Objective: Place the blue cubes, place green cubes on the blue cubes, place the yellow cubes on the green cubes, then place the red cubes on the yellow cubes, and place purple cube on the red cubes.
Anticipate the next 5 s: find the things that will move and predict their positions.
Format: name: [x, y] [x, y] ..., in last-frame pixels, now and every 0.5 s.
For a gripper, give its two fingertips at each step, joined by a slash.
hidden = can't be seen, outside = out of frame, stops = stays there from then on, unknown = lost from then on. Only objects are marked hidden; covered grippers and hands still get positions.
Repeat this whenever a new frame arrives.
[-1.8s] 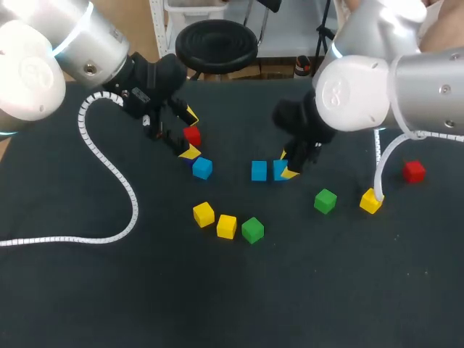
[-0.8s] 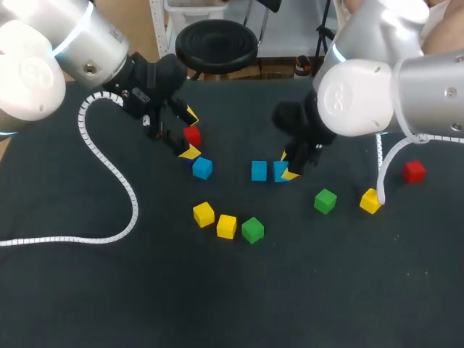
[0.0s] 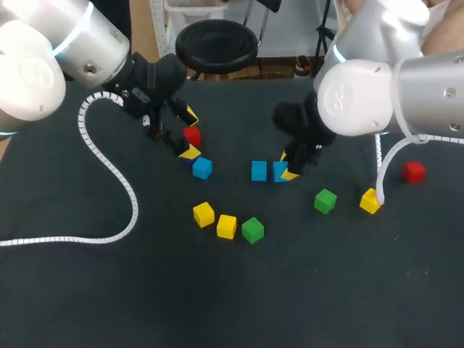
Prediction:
robot's right gripper: [286, 177]/[284, 167] [286, 175]/[284, 165] [286, 176]/[285, 166] [286, 176]/[284, 166] [286, 176]/[285, 166] [287, 178]/[285, 165] [288, 184]/[284, 156] [296, 184]/[291, 156] [318, 182]/[313, 152] [343, 177]/[339, 145] [355, 176]/[346, 141]

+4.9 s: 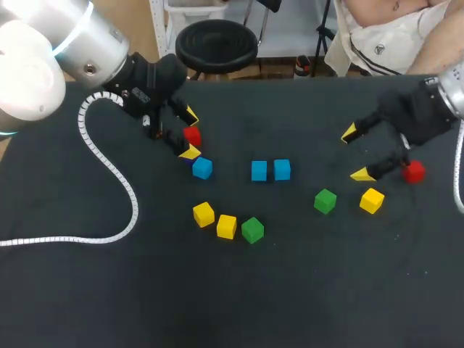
robot's left gripper: [194, 123]/[195, 154] [194, 123]/[195, 154] [217, 130]/[215, 163] [236, 142]/[231, 174] [246, 140]/[240, 172] [260, 143]/[258, 172] [247, 147]/[249, 173] [251, 154]/[254, 181] [254, 155]/[258, 182] [256, 159]/[260, 176] [259, 164]/[261, 173]
robot's right gripper: [354, 176]/[345, 141] [350, 169]/[340, 136] stops

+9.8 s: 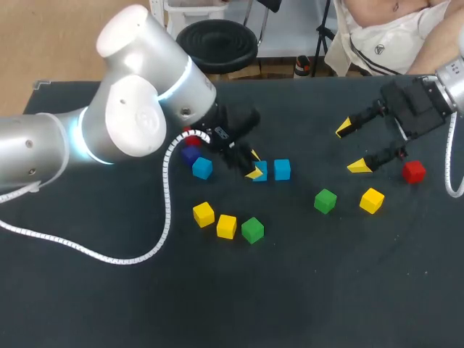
blue cube: [202, 168] [202, 168] [202, 168] [202, 168] [202, 168] [202, 168] [202, 168] [202, 168] [204, 168] [207, 169] [224, 173]
robot's left gripper: [256, 164]/[258, 174] [253, 150]/[259, 178] [240, 143]/[238, 174] [219, 143]/[214, 172] [218, 141]/[212, 170] [208, 138]/[202, 168] [204, 146]/[195, 176] [203, 153]/[194, 183] [202, 159]/[196, 179] [202, 165]/[200, 175] [219, 171]/[219, 182]

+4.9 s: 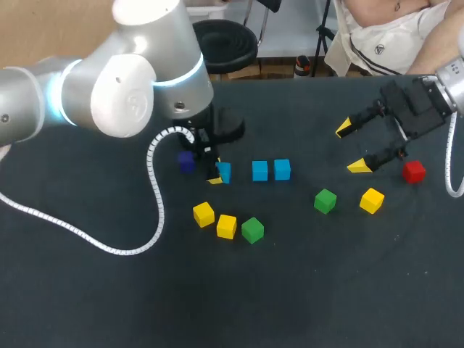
blue cube: [223, 173] [229, 175] [236, 179] [236, 176] [237, 172] stops
robot's left gripper: [217, 169]/[216, 180] [222, 173]/[224, 183] [229, 178]/[232, 188] [231, 171]/[234, 182] [231, 170]/[233, 180] [229, 168]/[230, 178] [231, 172]/[233, 183] [231, 170]/[233, 181] [230, 169]/[232, 179] [230, 169]/[232, 180] [232, 148]/[233, 179]

